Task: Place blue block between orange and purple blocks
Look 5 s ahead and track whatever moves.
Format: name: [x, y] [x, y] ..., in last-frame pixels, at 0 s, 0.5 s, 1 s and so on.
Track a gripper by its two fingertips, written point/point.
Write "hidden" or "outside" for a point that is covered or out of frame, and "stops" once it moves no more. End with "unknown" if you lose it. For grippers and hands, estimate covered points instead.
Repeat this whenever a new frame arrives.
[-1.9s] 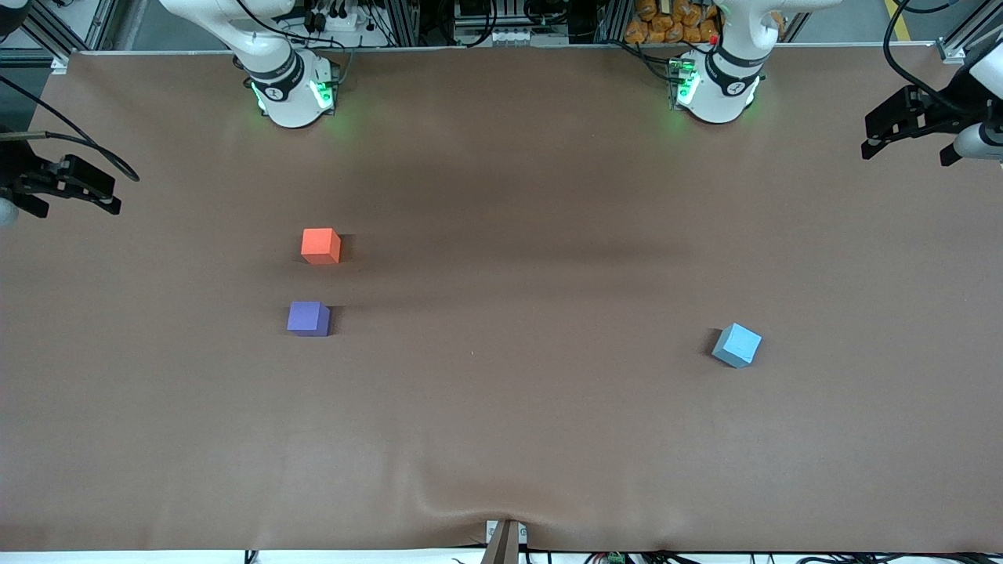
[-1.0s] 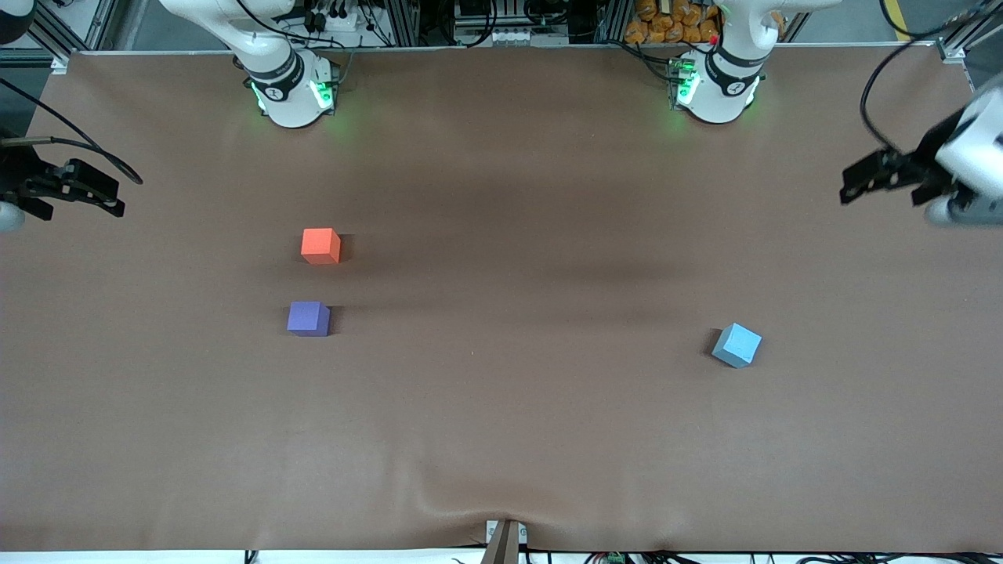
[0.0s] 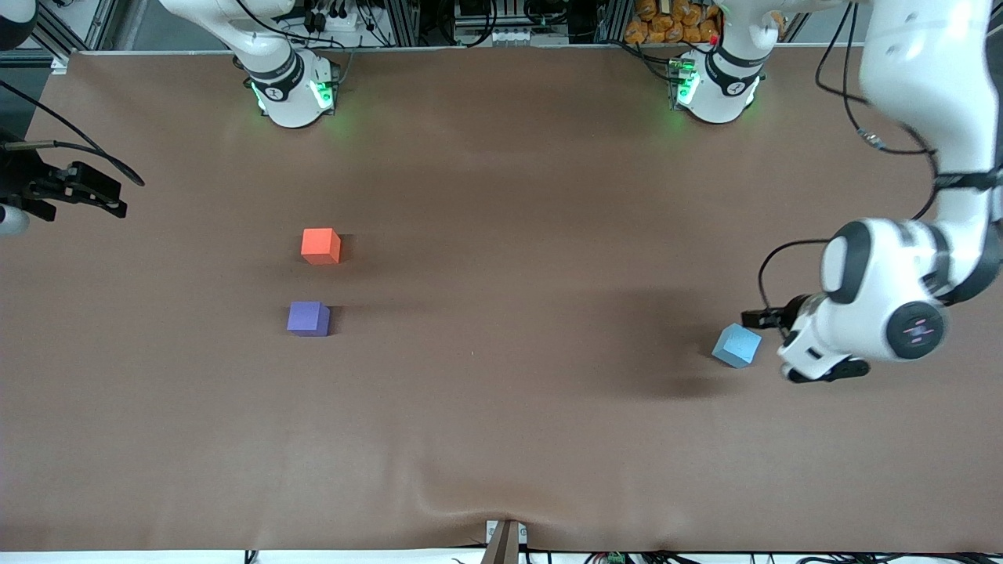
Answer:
light blue block: [737, 345] [737, 345] [737, 345] [737, 345] [737, 342] [741, 338] [756, 330] [748, 313] [718, 291] hidden hidden
robot's left gripper: [748, 316]/[795, 310] [725, 337]/[766, 325] [729, 348]/[763, 321] [734, 368]/[755, 332] [730, 355]/[749, 320] [731, 348]/[746, 326] [742, 350]/[761, 330] [754, 325]/[777, 305] [651, 273]/[681, 260] [530, 218]/[560, 213] [479, 204]/[507, 203]
robot's right gripper: [57, 215]/[122, 212] [58, 216]/[123, 213] [58, 216]/[124, 213] [58, 216]/[123, 213] [58, 216]/[123, 213] [56, 216]/[122, 213] [52, 214]/[118, 211] [61, 220]/[125, 217] [79, 226]/[143, 220] [89, 236]/[152, 231] [106, 249]/[166, 243]

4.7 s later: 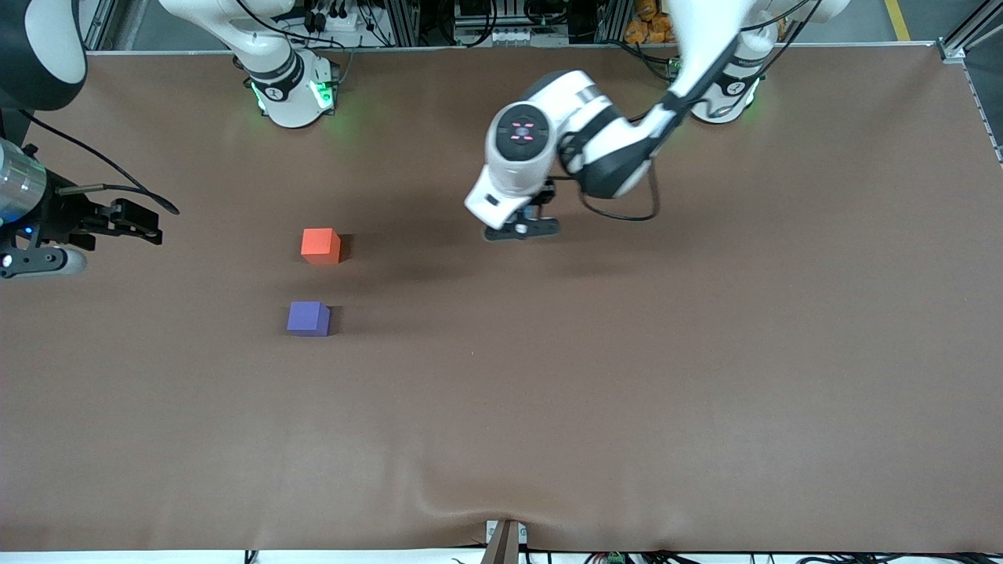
robot's left gripper: [497, 206]/[527, 203] [474, 211]/[500, 209] [471, 217]/[495, 216] [458, 219]/[496, 217] [461, 187]/[509, 181] [566, 105]/[628, 93] [768, 164]/[832, 143] [857, 172]/[927, 163] [839, 181]/[899, 180] [836, 199]/[898, 200] [812, 192]/[876, 195]
robot's right gripper: [96, 243]/[157, 238] [114, 249]/[173, 243] [137, 248]/[192, 242] [148, 248]/[203, 242] [172, 246]/[225, 239] [253, 241]/[304, 238] [356, 237]/[403, 235] [438, 224]/[481, 219] [459, 222]/[499, 217] [458, 222]/[497, 217] [471, 219]/[495, 216]

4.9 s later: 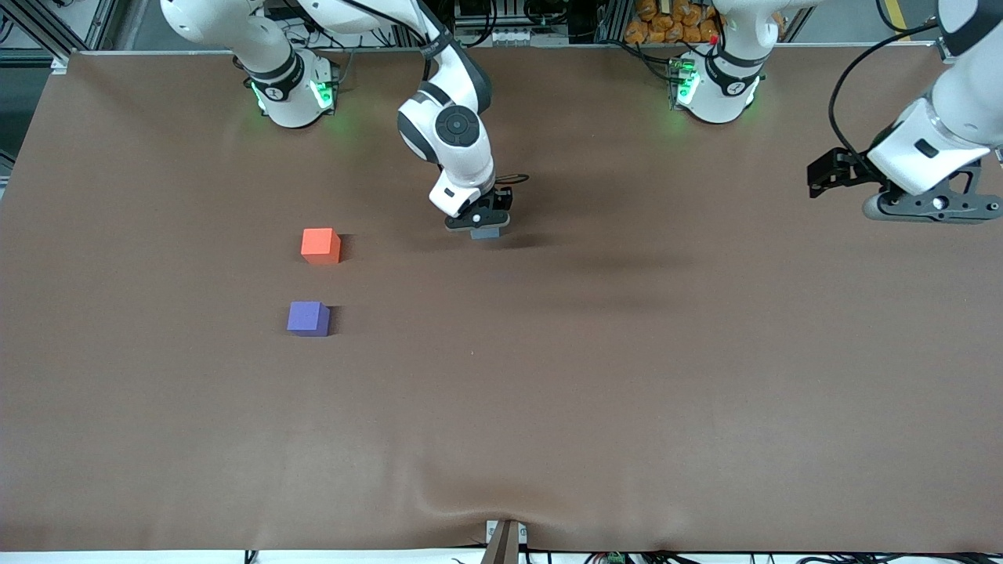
light blue block: [486, 221] [400, 250] [314, 279] [301, 277] [302, 281] [308, 285] stops
robot's left gripper: [815, 193]/[879, 196] [842, 187]/[909, 187] [853, 178]/[924, 178] [845, 178]/[919, 179] [841, 162]/[915, 168] [849, 140]/[922, 148] [859, 146]/[931, 149] [871, 146]/[943, 148] [867, 143]/[940, 145] [863, 142]/[936, 145] [841, 136]/[914, 142]
robot's right gripper: [470, 217]/[496, 214] [434, 246]/[461, 245] [299, 271]/[327, 271] [283, 268]/[310, 268] [288, 273]/[313, 273] [294, 278]/[318, 279] [297, 280]/[321, 281] [299, 281]/[323, 282] [296, 281]/[333, 281] [269, 276]/[312, 276] [178, 285]/[233, 279]

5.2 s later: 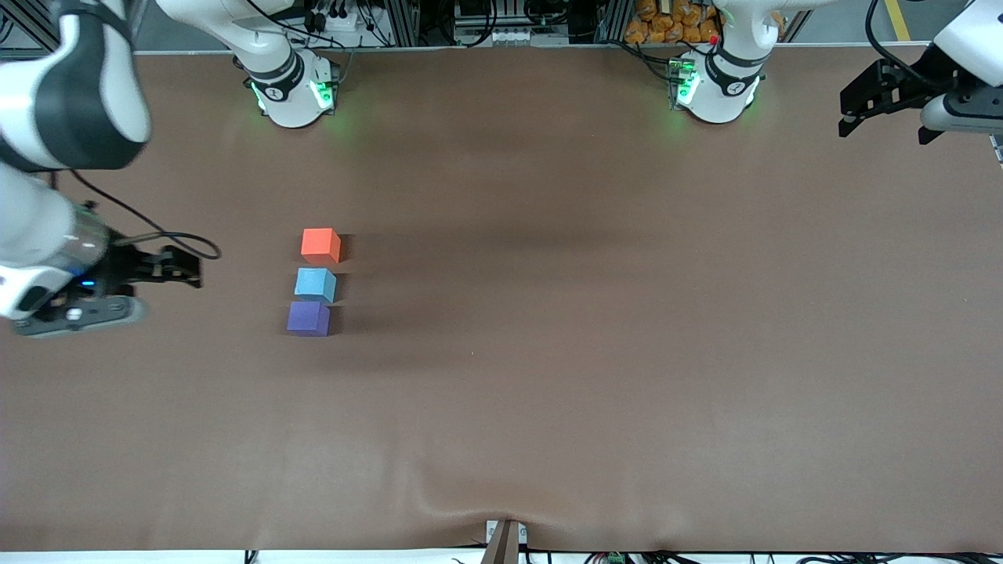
robot's left gripper: [843, 132]/[917, 138] [851, 127]/[926, 132] [896, 136]/[970, 136] [829, 127]/[903, 130] [842, 120]/[915, 121] [805, 129]/[876, 134] [791, 132]/[861, 139] [803, 153]/[872, 159] [825, 166]/[894, 168] [817, 164]/[886, 167] [819, 157]/[889, 160]
robot's right gripper: [135, 293]/[196, 282] [58, 251]/[127, 240] [10, 188]/[82, 181] [14, 194]/[85, 187] [6, 194]/[78, 188] [7, 193]/[79, 188] [9, 194]/[80, 189] [11, 194]/[81, 189] [11, 194]/[81, 190] [15, 196]/[85, 191] [23, 191]/[92, 185]

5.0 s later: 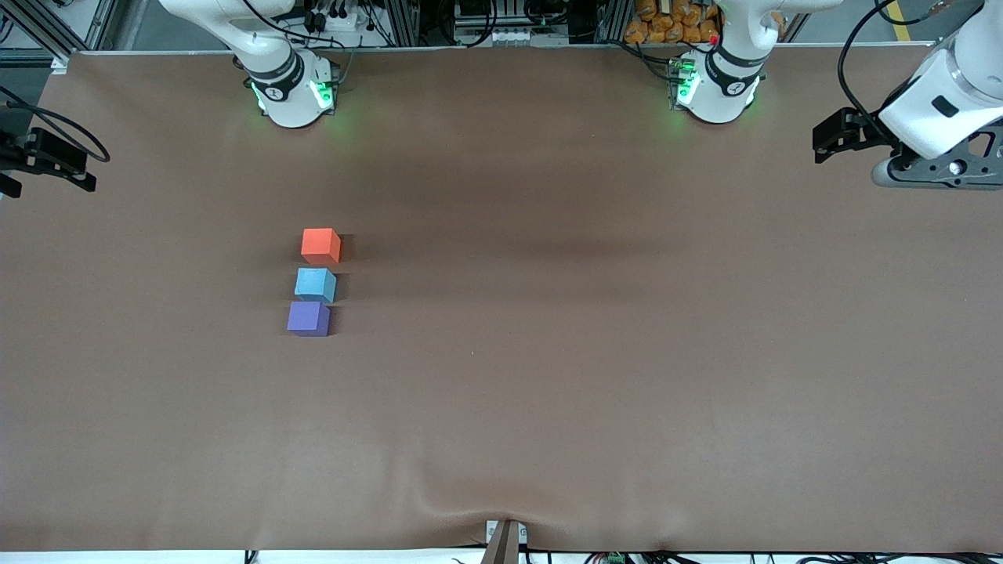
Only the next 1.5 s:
robot's left gripper: [819, 157]/[889, 160] [820, 167]/[889, 171] [812, 175]/[880, 185] [812, 175]/[880, 185]

